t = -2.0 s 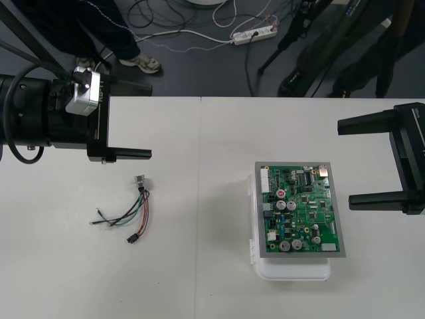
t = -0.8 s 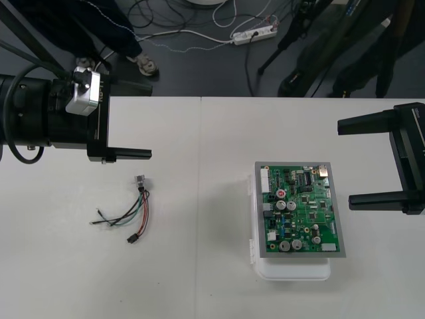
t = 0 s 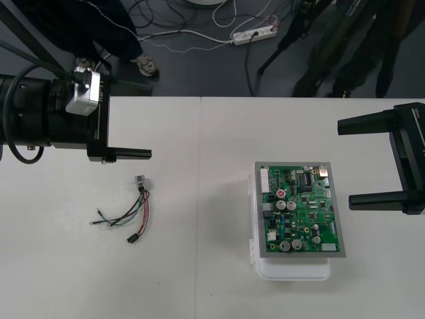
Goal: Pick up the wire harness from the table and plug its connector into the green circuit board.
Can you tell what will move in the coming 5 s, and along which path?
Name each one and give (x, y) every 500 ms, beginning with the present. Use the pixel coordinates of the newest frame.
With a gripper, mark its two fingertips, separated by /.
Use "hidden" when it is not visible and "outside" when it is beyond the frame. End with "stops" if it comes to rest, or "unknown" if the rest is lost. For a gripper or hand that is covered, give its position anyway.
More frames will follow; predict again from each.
robot's left gripper: (148, 154)/(150, 99) (148, 154)/(150, 99) (148, 154)/(150, 99) (144, 164)/(146, 111) (120, 163)/(127, 111) (102, 171)/(130, 130) (102, 168)/(138, 152) (115, 174)/(150, 166) (111, 179)/(142, 169) (111, 181)/(140, 173) (124, 181)/(153, 175)
robot's right gripper: (347, 195)/(337, 130) (347, 195)/(337, 130) (344, 203)/(333, 140) (349, 198)/(335, 138) (320, 191)/(312, 132) (290, 213)/(280, 146) (288, 224)/(280, 160) (282, 201)/(283, 140) (280, 202)/(283, 135) stops

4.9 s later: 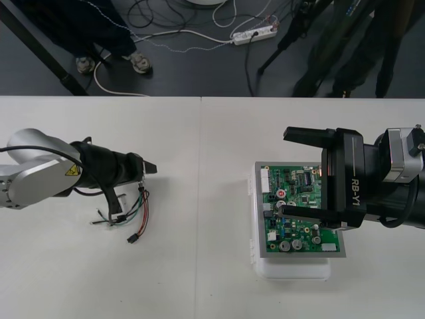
multicolored wire harness: (131, 210) (131, 210) (131, 210) (131, 210) (131, 211) (131, 212) (132, 213) (133, 213) (135, 208) (137, 186) (141, 179)
robot's left gripper: (122, 181)/(150, 174) (128, 182)/(156, 178) (130, 177)/(158, 174) (132, 176)/(154, 173) (137, 183)/(159, 181) (136, 183)/(158, 181) (137, 185)/(152, 185) (140, 186)/(148, 186) (141, 183)/(149, 183) (140, 153)/(148, 152) (138, 144)/(146, 139)

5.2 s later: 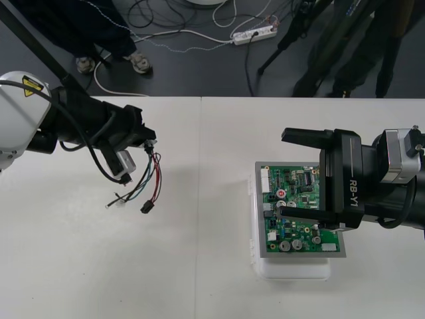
multicolored wire harness: (143, 177) (160, 169) (175, 163) (187, 161) (198, 145) (214, 135) (222, 139) (221, 147) (220, 154) (230, 146) (235, 140)
robot's left gripper: (144, 146)/(151, 140) (161, 142)/(164, 131) (177, 147)/(178, 134) (181, 156)/(181, 144) (183, 142)/(178, 131) (200, 136)/(196, 125) (197, 139)/(192, 128) (193, 148)/(187, 137) (190, 147)/(184, 135) (199, 142)/(192, 131) (203, 139)/(196, 128)
robot's right gripper: (277, 203)/(281, 135) (277, 203)/(281, 135) (277, 202)/(281, 135) (277, 201)/(282, 134) (277, 200)/(282, 133) (276, 195)/(282, 129) (275, 198)/(279, 130) (280, 166)/(292, 104) (292, 157)/(314, 103) (269, 147)/(304, 111) (251, 141)/(290, 110)

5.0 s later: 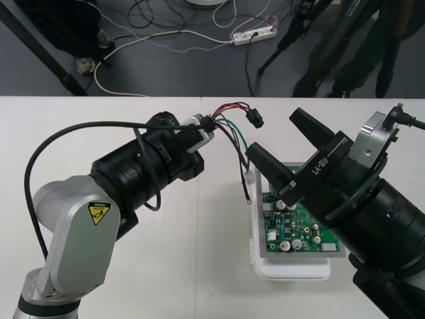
multicolored wire harness: (235, 140) (235, 140) (240, 141) (240, 138) (240, 138) (240, 138) (240, 138) (241, 135) (242, 133) (256, 140) (266, 148)
robot's left gripper: (203, 139)/(196, 128) (203, 139)/(196, 127) (207, 140)/(200, 129) (208, 140)/(201, 129) (208, 140)/(201, 129) (208, 140)/(201, 129) (208, 140)/(201, 129) (214, 147)/(198, 122) (223, 152)/(195, 113) (217, 154)/(192, 110) (212, 168)/(196, 115)
robot's right gripper: (251, 141)/(290, 110) (249, 128)/(291, 103) (236, 122)/(279, 96) (235, 122)/(278, 98) (239, 120)/(275, 100) (249, 113)/(265, 104) (255, 110)/(259, 108) (255, 110)/(259, 108) (255, 111)/(259, 108) (268, 114)/(272, 111) (289, 121)/(292, 116)

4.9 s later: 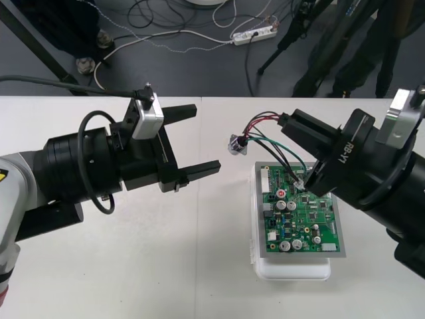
multicolored wire harness: (266, 145) (264, 156) (263, 161) (260, 161) (256, 163) (252, 166) (247, 166) (237, 169) (229, 169) (216, 163) (212, 164)
robot's left gripper: (214, 168)/(196, 118) (204, 172)/(194, 115) (194, 176)/(189, 116) (194, 177)/(192, 114) (197, 181)/(195, 118) (199, 185)/(198, 120) stops
robot's right gripper: (286, 118)/(290, 114) (285, 129)/(287, 124) (284, 138)/(286, 132) (278, 139)/(279, 132) (275, 135)/(275, 128) (273, 142)/(272, 135) (270, 142)/(269, 135) (256, 146)/(255, 139) (246, 145)/(246, 139) (232, 139)/(232, 133) (229, 139)/(229, 133)

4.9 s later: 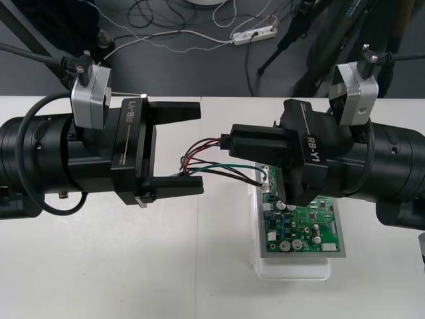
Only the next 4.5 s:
robot's left gripper: (199, 185)/(198, 120) (199, 185)/(199, 120) (199, 185)/(199, 119) (199, 185)/(199, 119) (199, 180)/(199, 122) (203, 168)/(204, 130) (206, 162)/(206, 137) (210, 157)/(211, 142) (211, 150)/(211, 148) (211, 151)/(211, 149)
robot's right gripper: (230, 140)/(230, 134) (224, 140)/(224, 133) (223, 141)/(223, 134) (223, 141)/(223, 134) (223, 141)/(223, 134) (223, 141)/(223, 134) (223, 141)/(223, 134) (223, 140)/(223, 134) (224, 139)/(224, 133) (224, 153)/(224, 120)

